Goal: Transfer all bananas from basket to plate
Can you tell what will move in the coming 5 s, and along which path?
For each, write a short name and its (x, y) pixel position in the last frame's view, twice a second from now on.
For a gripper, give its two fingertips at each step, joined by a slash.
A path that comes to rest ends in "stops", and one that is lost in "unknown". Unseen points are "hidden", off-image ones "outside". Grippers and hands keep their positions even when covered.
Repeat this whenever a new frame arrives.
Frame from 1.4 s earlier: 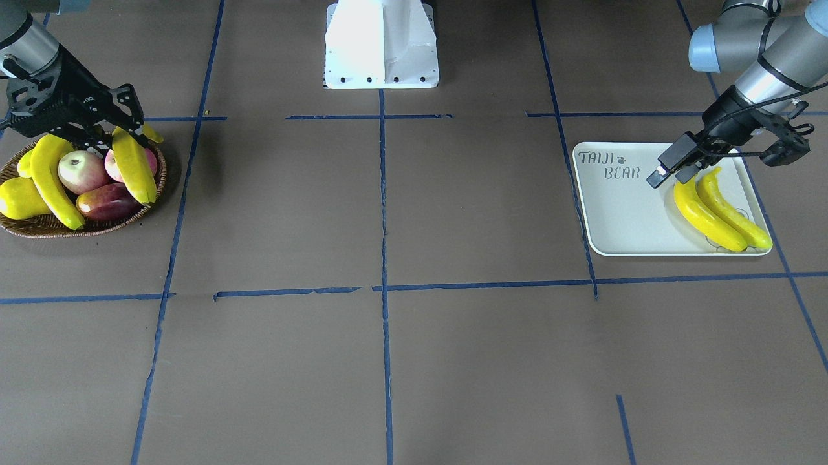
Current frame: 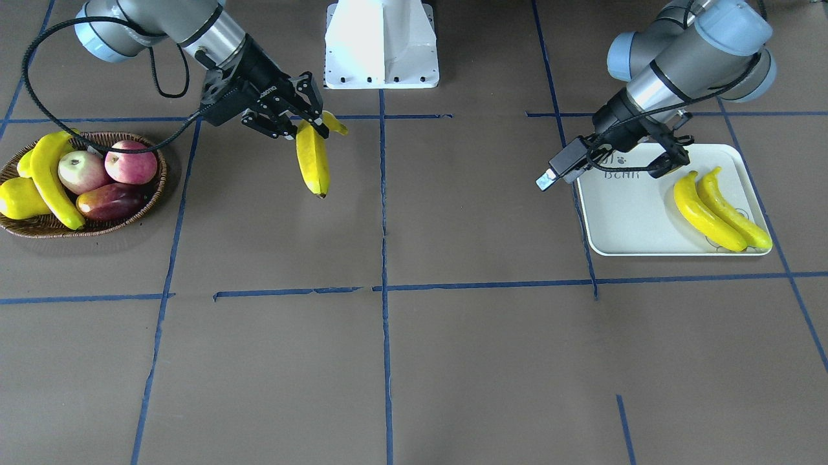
yellow banana: (313, 154) (352, 152) (391, 150) (420, 146) (431, 140) (433, 136) (440, 138) (446, 141) (485, 166) (572, 180) (624, 192)
robot's left gripper: (561, 182)/(537, 189) (507, 174)/(483, 182) (466, 158)/(438, 161) (445, 145)/(415, 146) (438, 143)/(408, 143) (434, 148)/(410, 149) (430, 153)/(419, 154) (438, 161)/(427, 162) (484, 189)/(475, 194) (574, 202)/(567, 210) (650, 210)/(644, 219)
robot's right gripper: (328, 137)/(311, 146) (383, 131)/(366, 140) (414, 132)/(396, 140) (431, 126)/(413, 135) (440, 119)/(422, 128) (442, 115)/(424, 125) (447, 110)/(419, 125) (437, 102)/(394, 124) (378, 128)/(332, 143) (313, 154)/(262, 164) (277, 150)/(225, 161)

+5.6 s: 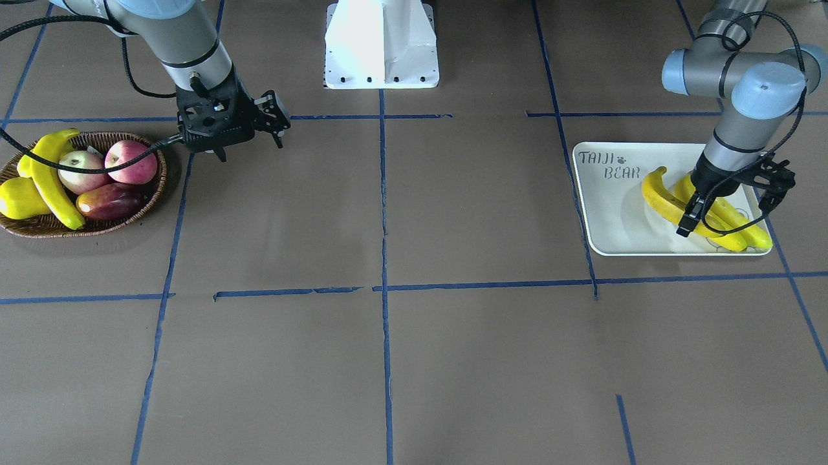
robot's left gripper: (685, 225)/(679, 234) (701, 209)/(684, 230) (687, 186)/(666, 205) (642, 177)/(618, 191) (622, 174)/(598, 188) stops
robot's right gripper: (278, 146)/(226, 158) (276, 143)/(224, 156) (237, 134)/(184, 147) (148, 124)/(93, 138) (99, 132)/(46, 146) (69, 156)/(14, 165) (58, 162)/(10, 169) (56, 165)/(18, 170) (59, 167)/(23, 172) (62, 167)/(30, 172) (61, 168)/(37, 172)

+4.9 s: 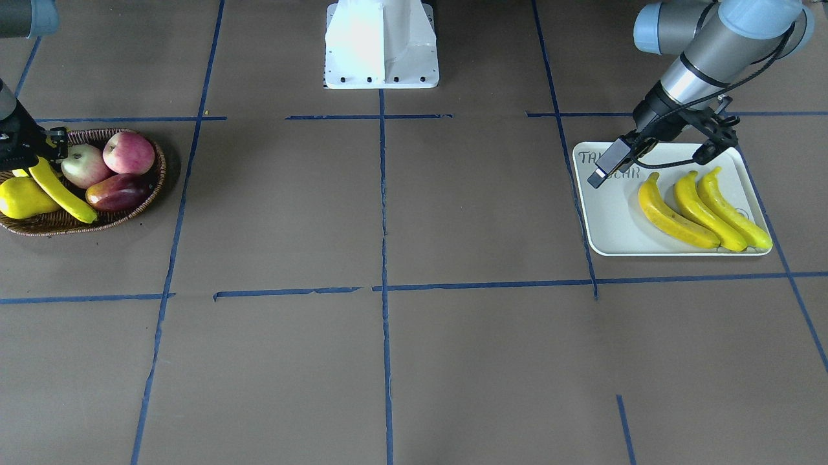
yellow banana: (56, 182) (50, 178) (75, 177) (163, 184) (242, 176) (321, 167) (367, 161) (397, 156) (401, 153) (405, 150) (408, 148)
robot's left gripper: (616, 172)/(591, 186) (615, 172)/(590, 186) (596, 174)/(569, 186) (560, 173)/(532, 185) (509, 165)/(481, 179) (487, 159)/(455, 177) (467, 150)/(435, 171) (443, 147)/(412, 172) (438, 152)/(407, 179) (437, 156)/(408, 182) (432, 163)/(413, 181)
robot's right gripper: (60, 169)/(37, 172) (51, 167)/(27, 171) (65, 163)/(40, 169) (164, 173)/(143, 180) (275, 169)/(255, 176) (331, 161)/(310, 167) (362, 151)/(342, 157) (391, 152)/(371, 158) (401, 148)/(381, 154) stops

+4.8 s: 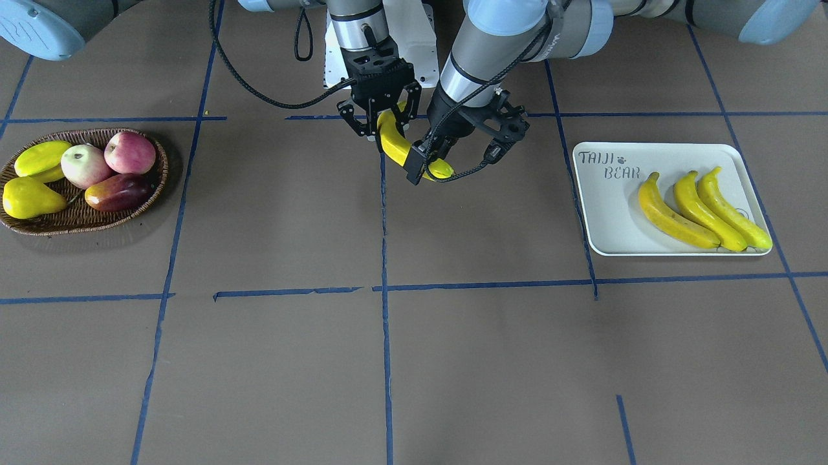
yellow banana: (408, 149) (408, 148) (409, 147) (409, 147) (437, 153) (467, 159) (499, 166) (547, 183) (595, 200) (629, 212) (632, 213)
robot's left gripper: (436, 157)/(409, 182) (427, 167)/(416, 178) (427, 167)/(416, 177) (427, 168)/(417, 178) (434, 174)/(424, 185) (467, 180)/(458, 191) (535, 186)/(528, 197) (612, 193)/(606, 205) (644, 211)/(639, 223) (661, 220)/(649, 240) (710, 209)/(694, 235)
robot's right gripper: (403, 146)/(383, 152) (403, 146)/(383, 152) (405, 144)/(384, 151) (418, 133)/(371, 149) (415, 114)/(367, 133) (379, 106)/(330, 126) (303, 131)/(253, 149) (217, 154)/(165, 173) (200, 154)/(147, 174) (199, 153)/(147, 173) (193, 154)/(140, 174)

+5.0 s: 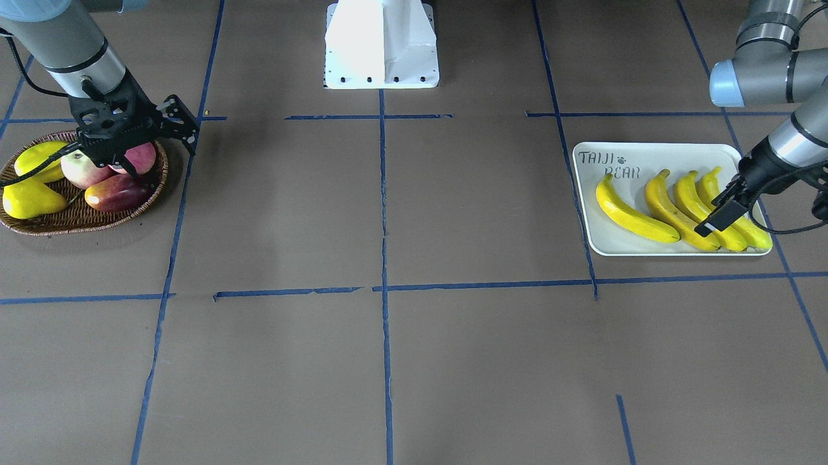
robot's left gripper: (712, 208)/(696, 234) (766, 192)/(733, 199) outside/(816, 163) outside outside outside outside stops
robot's right gripper: (190, 154)/(137, 174) (101, 154)/(44, 178) (19, 158)/outside outside outside outside outside outside stops

